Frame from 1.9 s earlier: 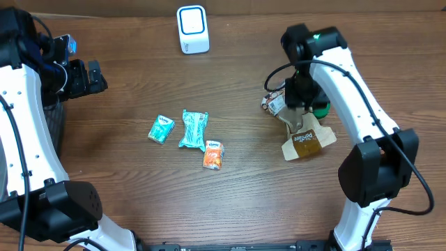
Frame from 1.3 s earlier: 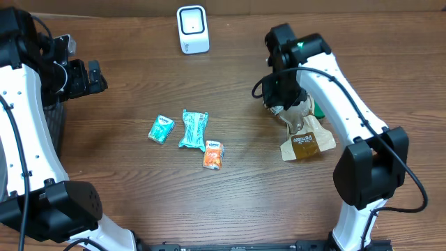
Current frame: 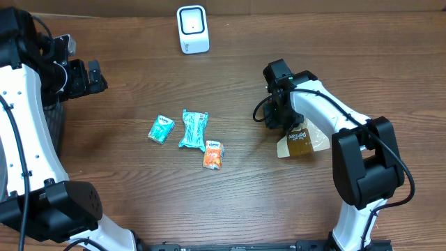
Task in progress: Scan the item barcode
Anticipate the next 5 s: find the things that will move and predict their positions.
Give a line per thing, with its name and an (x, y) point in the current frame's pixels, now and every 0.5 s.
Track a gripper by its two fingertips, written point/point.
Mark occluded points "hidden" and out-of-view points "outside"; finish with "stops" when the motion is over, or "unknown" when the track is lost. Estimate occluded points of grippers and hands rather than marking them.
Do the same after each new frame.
brown and cream snack bag: (298, 121) (315, 114) (318, 114) stops
orange tissue pack: (213, 155) (213, 155) (213, 155) (213, 155) (213, 155) (213, 155) (213, 155) hidden (219, 140) stops
robot's right gripper: (273, 125)/(282, 124) (292, 120)/(302, 120) (293, 118)/(305, 118) (282, 89)/(294, 90) (265, 112)/(277, 111) (206, 136)/(215, 134) (187, 178)/(193, 175) (220, 166)/(228, 164) (245, 138)/(253, 138) (225, 125)/(225, 125) (218, 142)/(218, 142)

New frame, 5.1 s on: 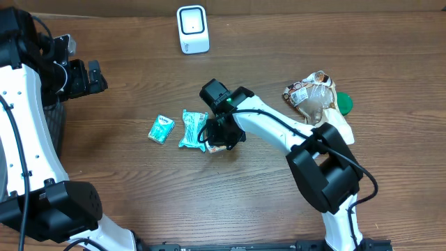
orange tissue pack: (219, 142) (222, 142) (224, 140) hidden hidden (232, 124) (232, 124) (232, 124) (232, 126) (232, 111) (232, 86)
robot's right gripper: (219, 145)/(219, 145) (221, 144)/(222, 144) (206, 134)/(208, 134) (215, 155)/(216, 155) (240, 146)/(240, 146) (244, 125)/(249, 124) (239, 121)/(251, 121) (237, 129)/(247, 129) (238, 131)/(239, 131) (243, 107)/(243, 107) (241, 98)/(241, 98)

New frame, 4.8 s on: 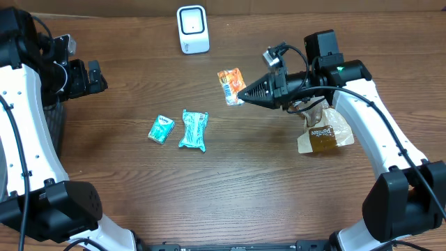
robot's right gripper: (241, 98)/(241, 98) (242, 99)/(242, 99) (243, 102)/(243, 102) (243, 102)/(243, 102) (242, 100)/(242, 100) (242, 99)/(242, 99) (238, 26)/(238, 26) outside (208, 11)/(208, 11) (199, 19)/(199, 19) (199, 19)/(199, 19)

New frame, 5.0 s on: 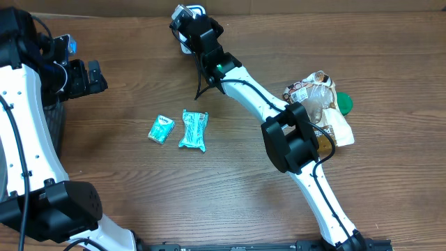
orange tissue pack: hidden hidden (224, 22) (265, 77) (286, 113) (293, 123) (293, 123) (293, 123) (293, 123) hidden hidden
robot's right gripper: (199, 20)/(199, 20) (198, 13)/(198, 13) (246, 31)/(247, 31) (276, 94)/(276, 94) (291, 117)/(295, 117) (295, 114)/(307, 115) (234, 104)/(240, 105) (175, 134)/(179, 134) (189, 148)/(198, 148) (204, 129)/(213, 129) (157, 142)/(169, 139)

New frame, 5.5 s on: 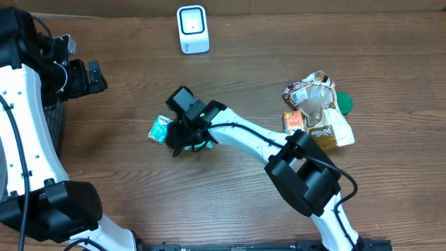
long teal wipes packet: (193, 131) (210, 115) (211, 114) (211, 114) (202, 118) (197, 119) (208, 107) (230, 86) (240, 79) (243, 77) (229, 1)
robot's right gripper: (172, 143)/(183, 141) (210, 128)/(220, 129) (227, 87)/(245, 90) (224, 106)/(240, 110) (205, 114)/(214, 116) (205, 114)/(212, 117) (206, 121)/(206, 121) (241, 83)/(241, 83) (252, 77)/(252, 77) (255, 75)/(255, 75) outside

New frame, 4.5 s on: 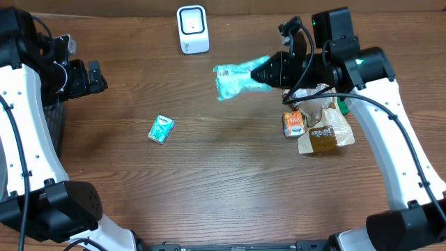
long teal wipes packet: (243, 77) (229, 1) hidden hidden (198, 7) (199, 6) (208, 6) (250, 59) (275, 100) (279, 117) (277, 122)
robot's right gripper: (255, 75)/(255, 75) outside outside (202, 4)/(202, 4) (202, 6)/(202, 6) (202, 5)/(202, 5) outside (283, 64)/(283, 64) (276, 107)/(276, 107) (289, 115)/(295, 117) (284, 112)/(317, 121)

